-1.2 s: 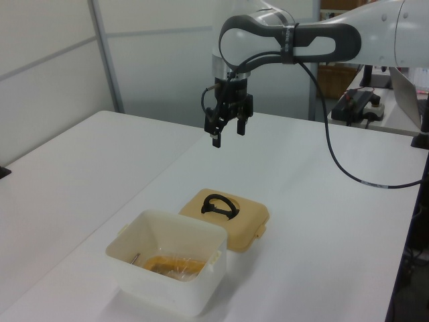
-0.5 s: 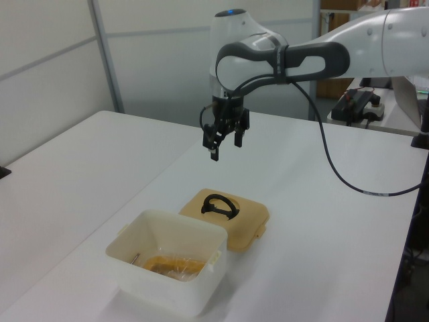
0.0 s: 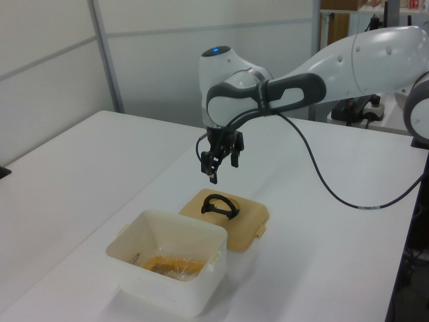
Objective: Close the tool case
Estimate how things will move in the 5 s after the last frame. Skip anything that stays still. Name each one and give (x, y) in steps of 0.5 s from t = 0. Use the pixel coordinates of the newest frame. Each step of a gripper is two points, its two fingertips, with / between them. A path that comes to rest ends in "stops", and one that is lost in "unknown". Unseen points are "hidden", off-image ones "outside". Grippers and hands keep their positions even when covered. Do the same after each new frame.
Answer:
tan lid with black handle: (224, 219) (224, 219) (224, 219) (224, 219) (224, 218) (223, 210) (222, 194) (223, 177) (207, 191) (194, 204) (186, 219)
gripper: (235, 167)/(215, 182) (229, 180)/(211, 197) (230, 188)/(213, 206) (225, 199)/(215, 210) (221, 204)/(219, 206) (221, 193)/(219, 195) (222, 177)/(220, 179) (223, 158)/(220, 160) (207, 170)/(204, 172) (192, 183)/(190, 185) (184, 195)/(182, 198)

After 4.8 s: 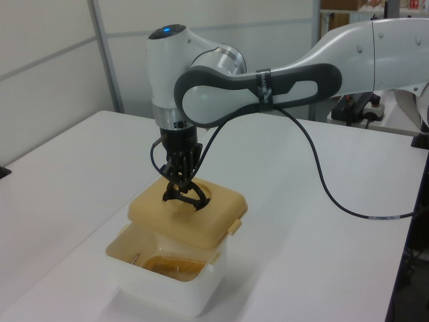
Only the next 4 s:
tan lid with black handle: (188, 211) (183, 229) (179, 238) (171, 239) stops
gripper: (187, 188)/(184, 191) (181, 204)/(179, 207) (177, 214)/(175, 217) (169, 214)/(167, 217) (167, 214)/(162, 220) (172, 207)/(155, 225) (184, 190)/(162, 214) (198, 155)/(177, 175) (238, 120)/(221, 138)

